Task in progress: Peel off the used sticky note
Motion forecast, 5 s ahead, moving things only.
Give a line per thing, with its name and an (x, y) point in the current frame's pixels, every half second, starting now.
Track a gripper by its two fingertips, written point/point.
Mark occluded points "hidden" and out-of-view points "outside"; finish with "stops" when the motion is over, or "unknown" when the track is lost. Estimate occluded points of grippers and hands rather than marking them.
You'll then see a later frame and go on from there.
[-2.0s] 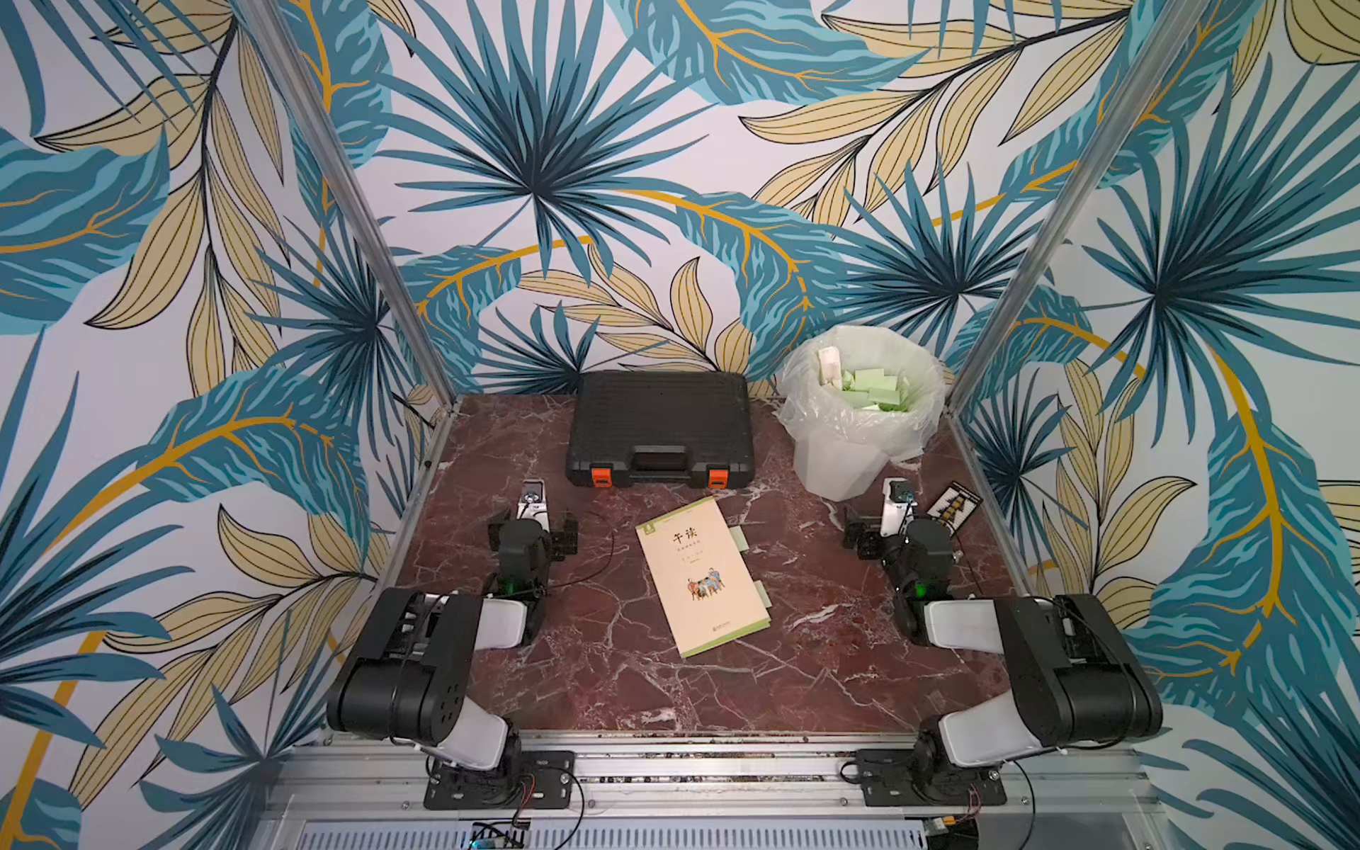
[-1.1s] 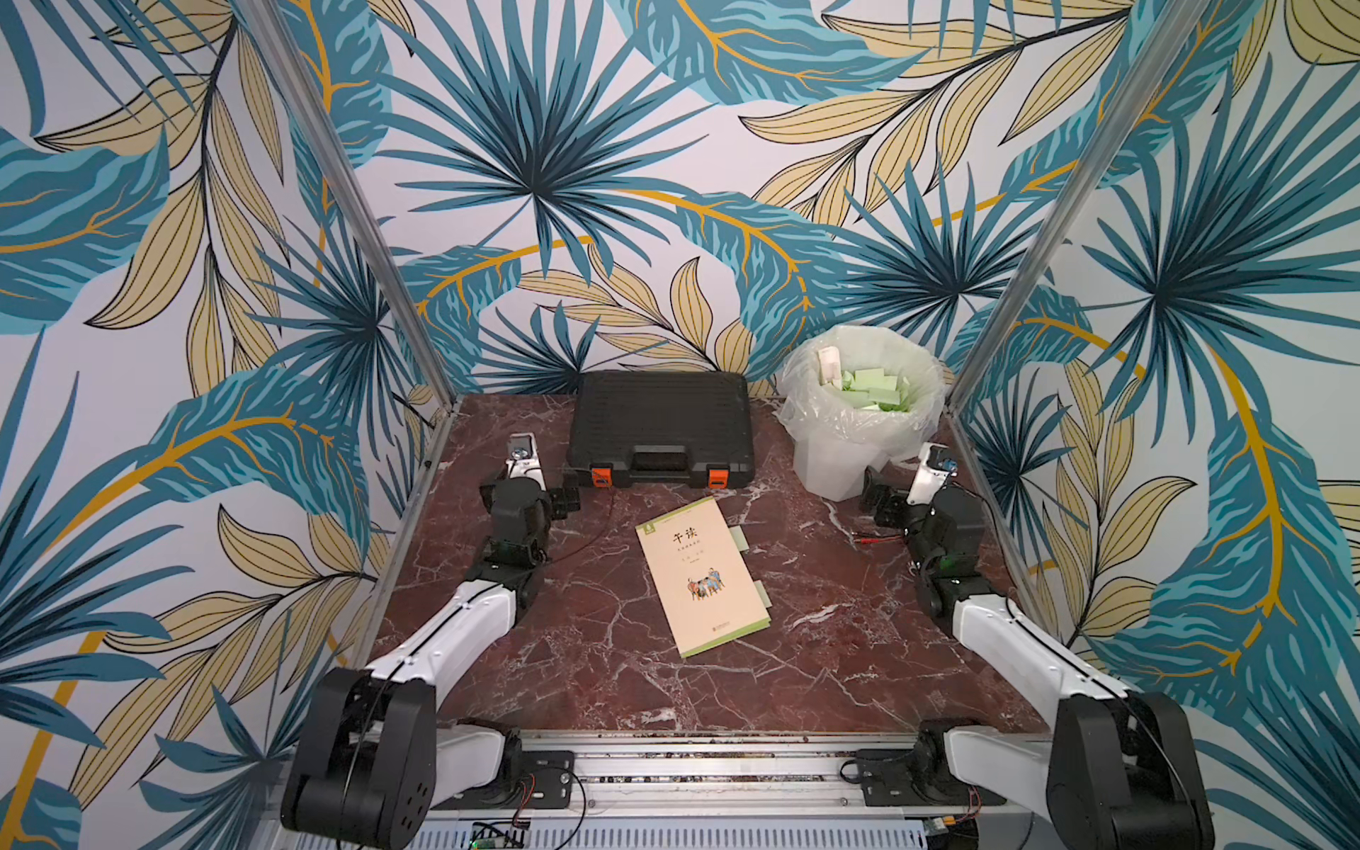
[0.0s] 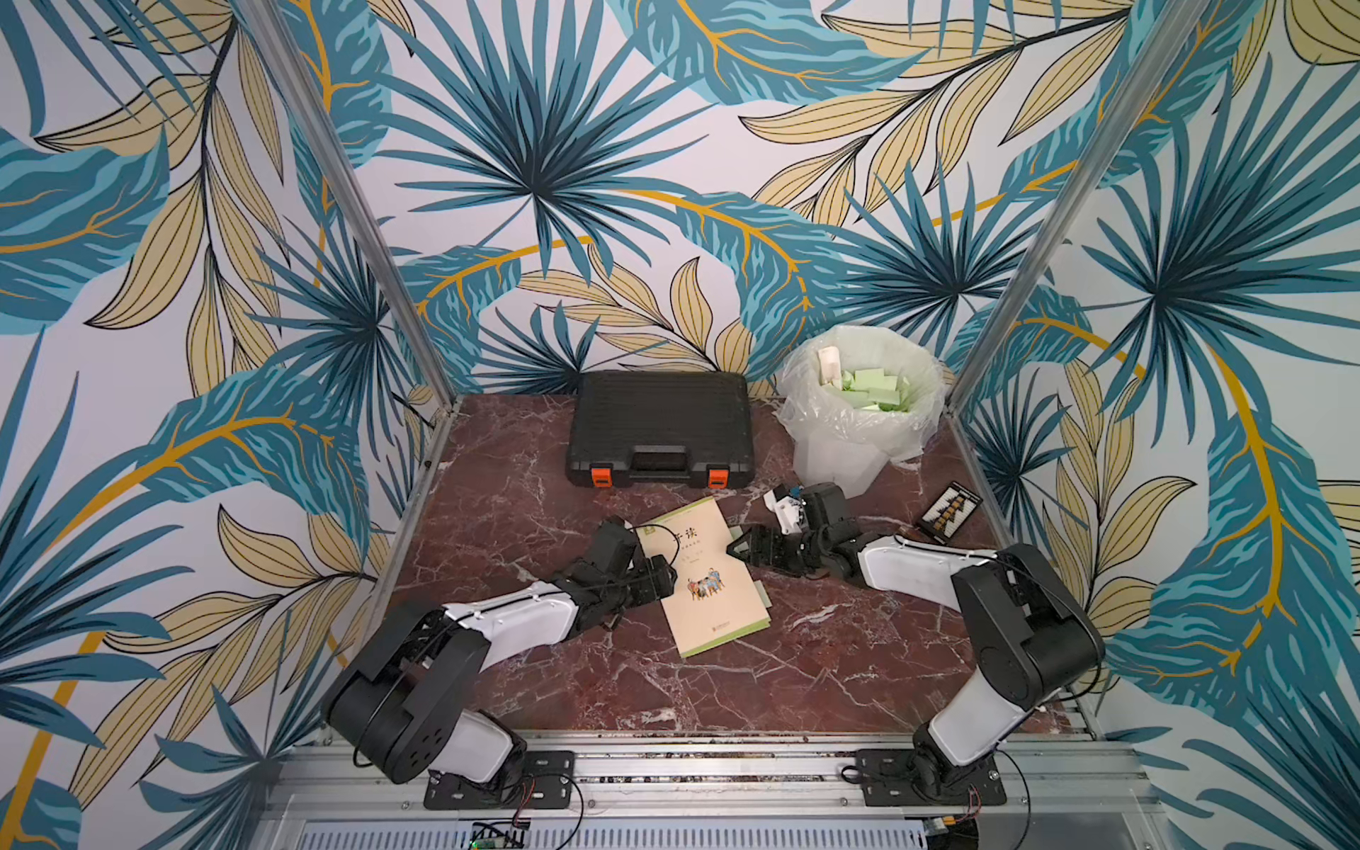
cream paperback book: (701, 576) (701, 574) (699, 587) (700, 589) (702, 589) (703, 591) (703, 591) (703, 591) (703, 591) (703, 591) (720, 599)
green sticky note: (733, 540) (735, 542) (748, 570) (751, 574) (753, 576) (754, 576) (754, 576) (754, 576) (754, 576) (754, 576) (767, 582)
right gripper: (729, 552)/(727, 546) (718, 569)/(716, 563) (739, 590)/(739, 584) (760, 578)/(758, 569) (754, 568)/(752, 560) (752, 563)/(750, 557) (753, 566)/(751, 560) (755, 569)/(753, 563) (762, 571)/(759, 564) stops

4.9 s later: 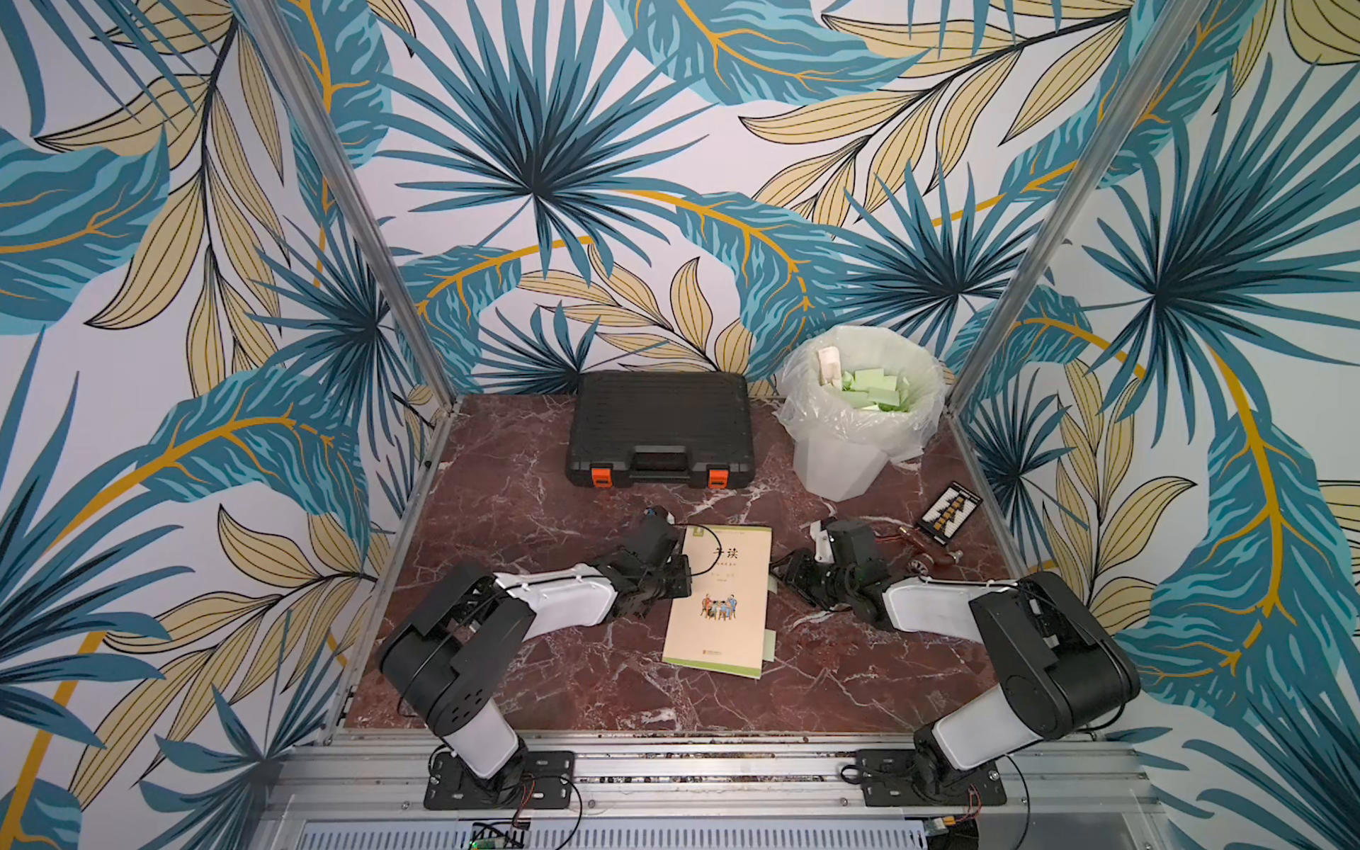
cream paperback book: (720, 599) (720, 599) (711, 601) (710, 601) (710, 601) (710, 601) (708, 601) (701, 598) (690, 593) stops
left gripper: (684, 593)/(686, 576) (697, 589)/(699, 574) (701, 589)/(703, 575) (724, 589)/(727, 575) (753, 613)/(759, 600) (764, 626)/(770, 614) (760, 626)/(767, 614) (753, 622)/(759, 609) (746, 617)/(752, 604) (744, 598)/(751, 587) (744, 616)/(750, 606)

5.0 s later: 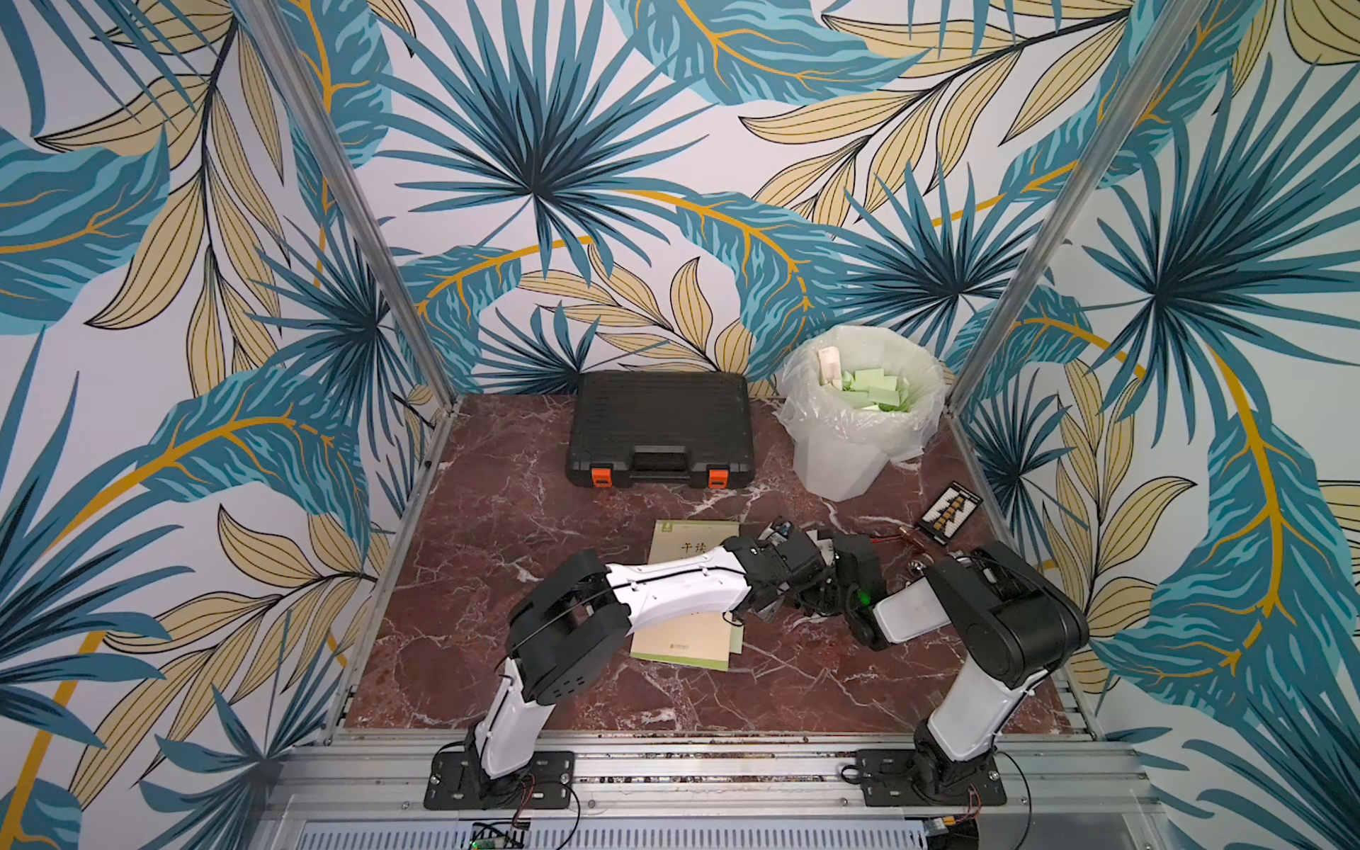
green sticky note: hidden hidden hidden (759, 586) (766, 590) (786, 591) stops
left gripper: (744, 616)/(750, 606) (729, 616)/(733, 606) (715, 616)/(719, 606) (709, 607)/(715, 598) (652, 599)/(658, 592) stops
right gripper: (763, 576)/(761, 569) (766, 577)/(764, 571) (767, 578)/(765, 572) (767, 575)/(765, 569) (766, 568)/(763, 561) (768, 568)/(768, 562) (784, 567)/(784, 561) (781, 572)/(780, 565) (771, 571)/(769, 565) (748, 564)/(748, 557) (723, 558)/(722, 551)

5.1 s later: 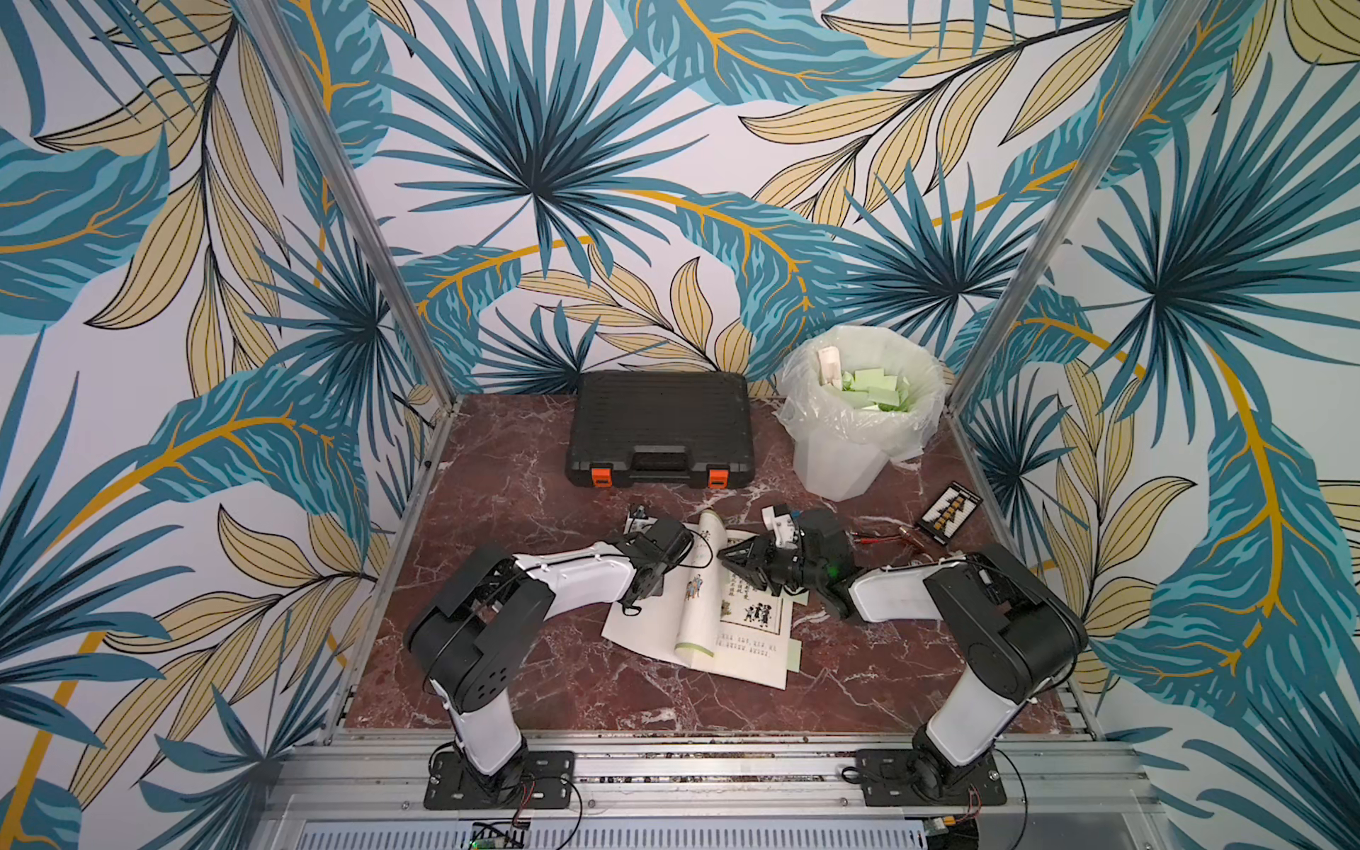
left gripper: (648, 597)/(657, 593) (652, 595)/(660, 591) (647, 590)/(656, 584) (678, 608)/(687, 602) (717, 618)/(726, 611) (730, 613)/(739, 607) (729, 609)/(737, 603) (725, 607)/(734, 601) stops
right gripper: (718, 557)/(716, 550) (706, 553)/(704, 547) (703, 563)/(701, 556) (704, 555)/(702, 549) (732, 551)/(731, 541) (773, 558)/(769, 542) (777, 579)/(771, 563) (771, 583)/(764, 571) (768, 576)/(764, 568) (768, 571)/(767, 564) (772, 566)/(772, 559)

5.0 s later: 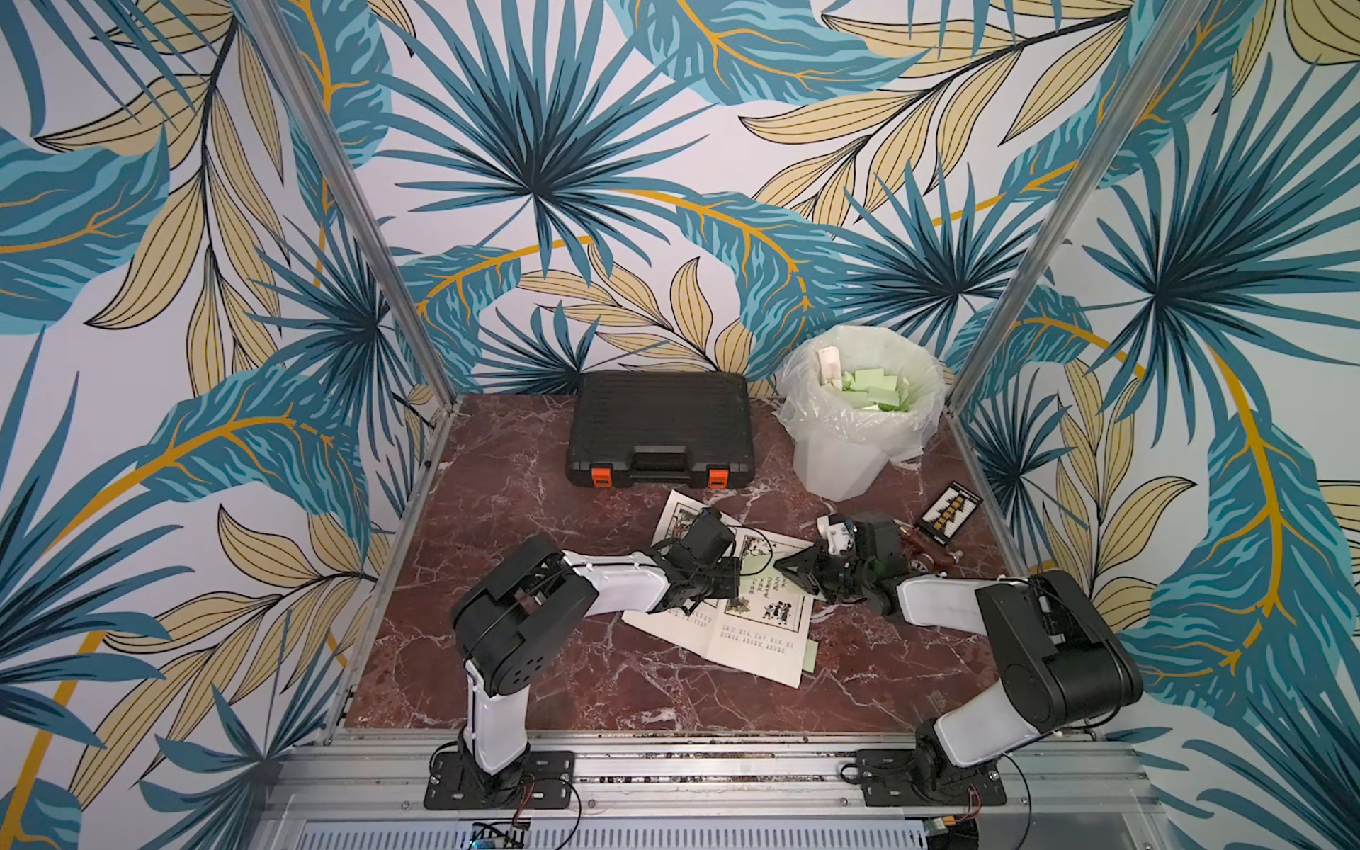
green sticky note: (765, 561) (776, 557) (801, 469) (869, 355) (871, 385) stops
right gripper: (773, 565)/(773, 559) (784, 555)/(784, 548) (816, 473)/(816, 466) (880, 357)/(880, 351) (886, 363)/(882, 344) (891, 369)/(886, 345) (875, 444)/(868, 425) (853, 547)/(845, 529) (828, 604)/(822, 589) (819, 601)/(814, 587) (816, 589)/(816, 583)

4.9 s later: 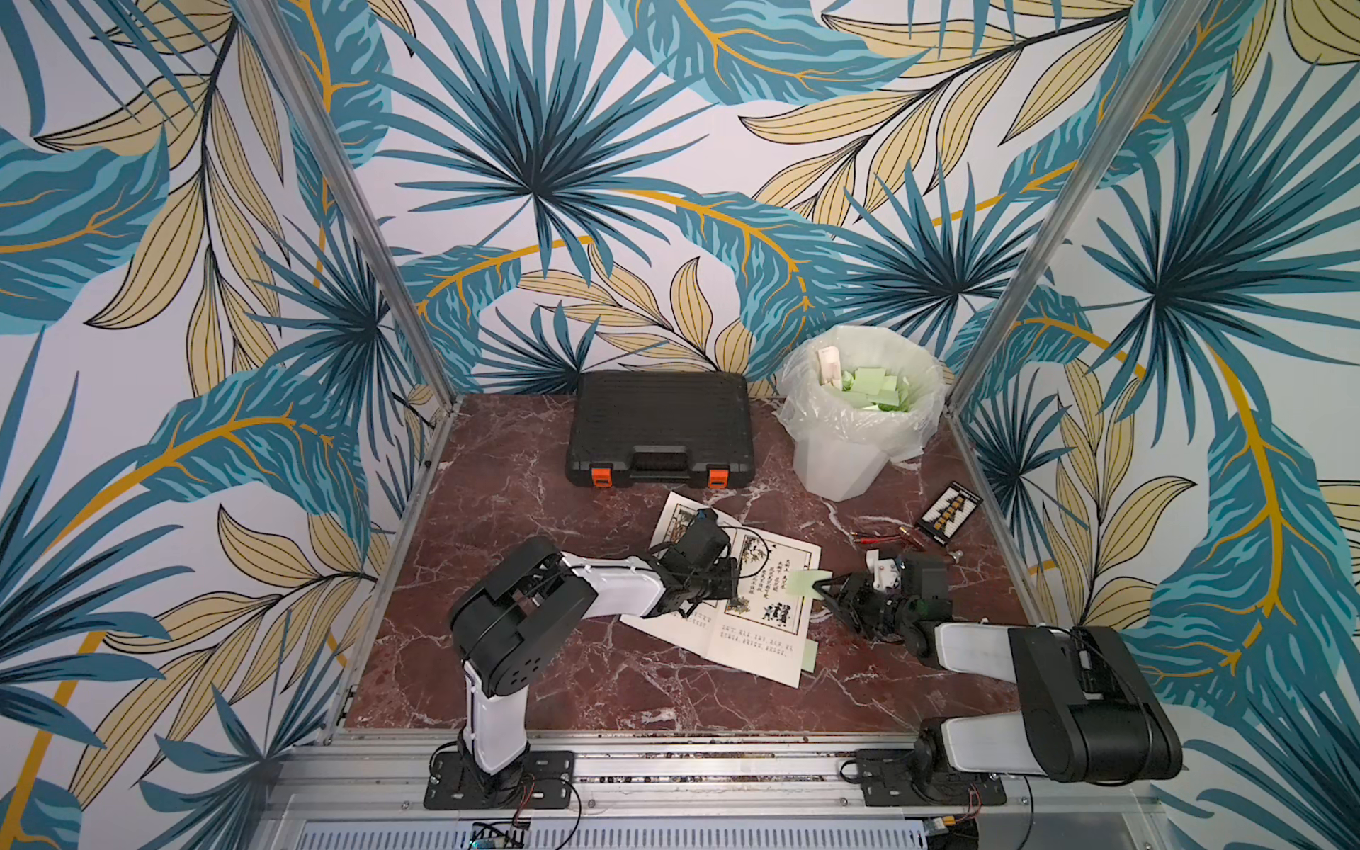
green sticky note: (808, 584) (813, 584) (824, 580) (839, 513) (865, 410) (868, 387) stops
left gripper: (725, 599)/(733, 595) (725, 599)/(733, 595) (725, 599)/(733, 595) (725, 599)/(733, 595) (725, 599)/(733, 595) (723, 598)/(732, 593) (721, 597)/(730, 593) (717, 597)/(725, 593) (709, 597)/(718, 592) (701, 595)/(709, 591) (697, 595)/(706, 591)
right gripper: (814, 589)/(814, 582) (821, 590)/(821, 585) (831, 585)/(831, 579) (847, 521)/(847, 515) (874, 417)/(874, 411) (894, 371)/(888, 351) (895, 374)/(885, 352) (884, 440)/(876, 419) (854, 570)/(845, 549) (820, 642)/(812, 623) (800, 643)/(792, 627)

